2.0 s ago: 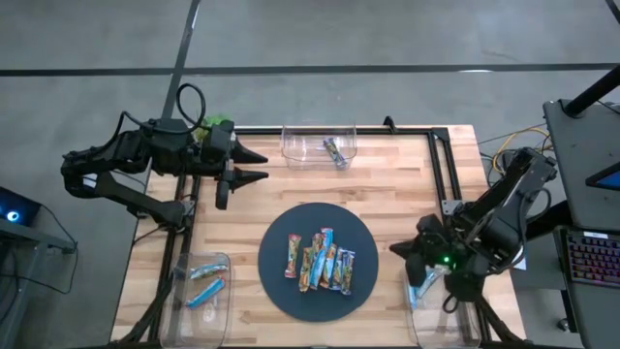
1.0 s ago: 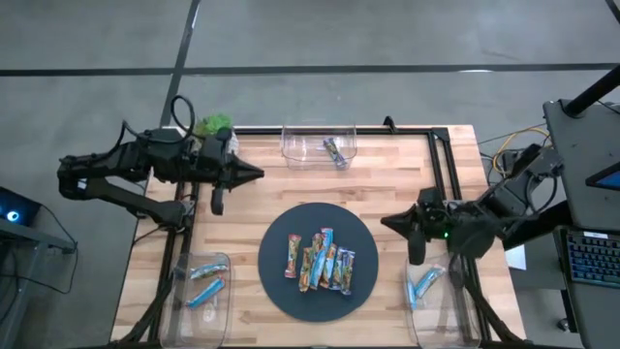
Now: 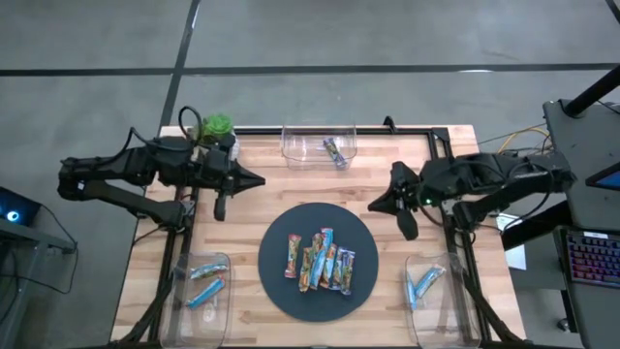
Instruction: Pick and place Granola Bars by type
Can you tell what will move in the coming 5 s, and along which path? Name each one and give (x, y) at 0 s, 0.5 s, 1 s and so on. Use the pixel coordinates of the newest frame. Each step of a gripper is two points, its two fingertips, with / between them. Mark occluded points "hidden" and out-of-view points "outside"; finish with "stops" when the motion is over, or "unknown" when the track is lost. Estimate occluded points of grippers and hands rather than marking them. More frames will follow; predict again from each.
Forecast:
robot's left gripper: (265, 180)/(265, 180) (276, 185)/(276, 185) (284, 187)/(284, 187) (279, 206)/(279, 206) (275, 223)/(275, 223) (294, 227)/(294, 227) (304, 221)/(303, 225) (297, 215)/(297, 229) (284, 220)/(293, 226) (287, 232)/(297, 235) (296, 237)/(307, 241)
robot's right gripper: (368, 208)/(368, 208) (367, 204)/(367, 204) (367, 212)/(367, 212) (359, 206)/(359, 206) stops

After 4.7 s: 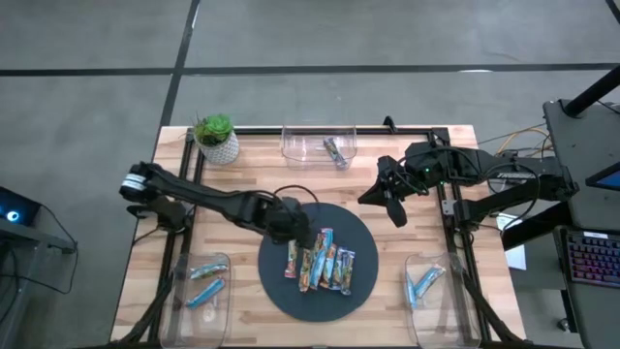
robot's left gripper: (297, 235)/(307, 239) (293, 238)/(304, 241) (291, 242)/(303, 245) (288, 245)/(300, 248) (287, 246)/(299, 248) (283, 244)/(294, 246) (281, 245)/(292, 247) (282, 247)/(292, 249) (284, 248)/(289, 249) stops
robot's right gripper: (358, 201)/(358, 201) (358, 200)/(358, 200) (358, 199)/(358, 199) (359, 198)/(359, 198) (359, 198)/(359, 198) (359, 198)/(359, 198) (359, 198)/(359, 198) (359, 197)/(359, 197) (359, 194)/(359, 194) (359, 192)/(359, 192) (358, 188)/(358, 188)

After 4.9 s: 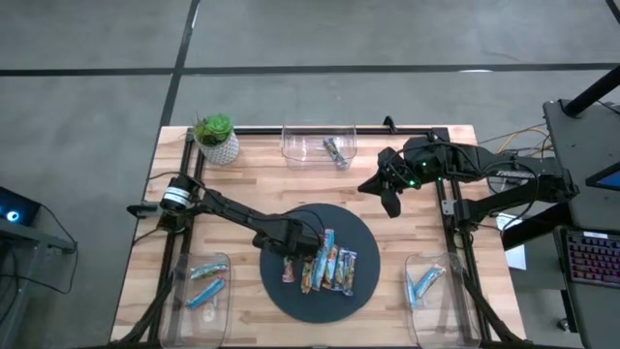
red-wrapped granola bar: (288, 261) (283, 257) (278, 254) (263, 271) (243, 294) (228, 303) (213, 313) (214, 311) (214, 311) (212, 314) (219, 312)
robot's left gripper: (286, 251)/(291, 252) (278, 245)/(283, 247) (278, 237)/(283, 239) (272, 255)/(276, 258) (237, 285)/(242, 289) (213, 293)/(219, 295) (209, 297)/(215, 298) (210, 296)/(216, 298) (211, 297)/(217, 298) (210, 301)/(215, 303) (204, 308)/(215, 313)

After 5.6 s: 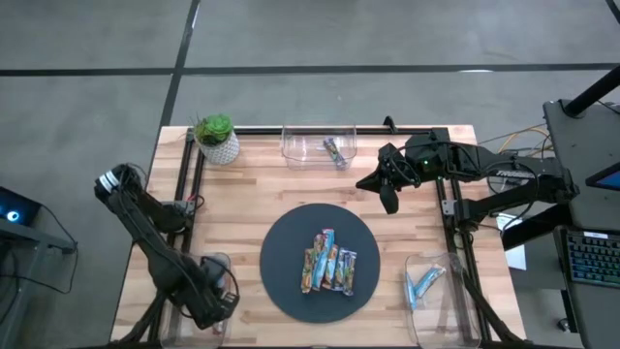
robot's left gripper: (211, 303)/(212, 303) (268, 255)/(268, 255) (291, 225)/(291, 225) (292, 214)/(292, 214) (282, 206)/(282, 206) (272, 214)/(272, 214) (264, 210)/(264, 210) (264, 209)/(264, 209) (265, 205)/(265, 205) stops
robot's right gripper: (356, 186)/(356, 186) (356, 187)/(356, 187) (358, 198)/(358, 198) (361, 221)/(361, 221) (357, 246)/(357, 245) (354, 256)/(354, 256) (350, 262)/(350, 262) (359, 267)/(357, 264) (363, 268)/(351, 255) (359, 266)/(346, 255) (356, 271)/(343, 262)

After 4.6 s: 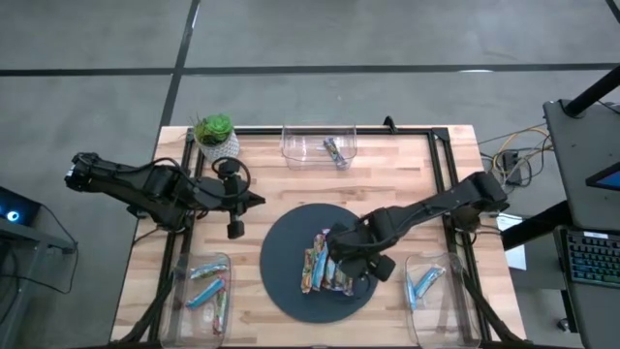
dark blue-wrapped granola bar: (349, 273) (349, 273) (349, 273) (349, 273) (349, 273) (350, 273) (351, 273) (352, 271) (352, 263) (352, 234) (350, 194)
robot's right gripper: (358, 267)/(345, 257) (356, 273)/(343, 264) (356, 277)/(342, 270) (362, 276)/(348, 269) (362, 276)/(349, 269) (360, 273)/(350, 268) (356, 272)/(353, 270) (356, 271)/(354, 270) (354, 268)/(352, 266) (349, 237)/(347, 235) (349, 193)/(348, 191)

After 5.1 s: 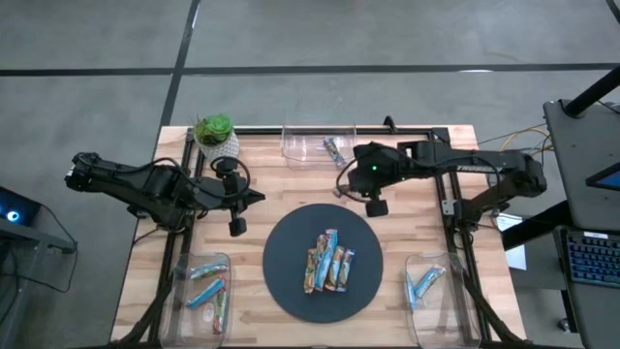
dark blue-wrapped granola bar: (350, 186) (348, 170) (351, 128) (358, 96) (358, 79) (343, 93) (330, 106) (326, 119) (321, 131) (318, 141) (317, 144)
orange broom: hidden hidden hidden hidden hidden hidden (594, 60) (579, 47) (565, 34) (541, 26) (491, 33)
robot's right gripper: (350, 190)/(349, 188) (346, 177)/(346, 174) (350, 131)/(351, 128) (358, 99)/(359, 96) (357, 85)/(358, 83) (339, 100)/(339, 98) (332, 111)/(332, 110) (328, 125)/(329, 123) (322, 139)/(322, 137) (320, 146)/(321, 145) (320, 148)/(321, 147)

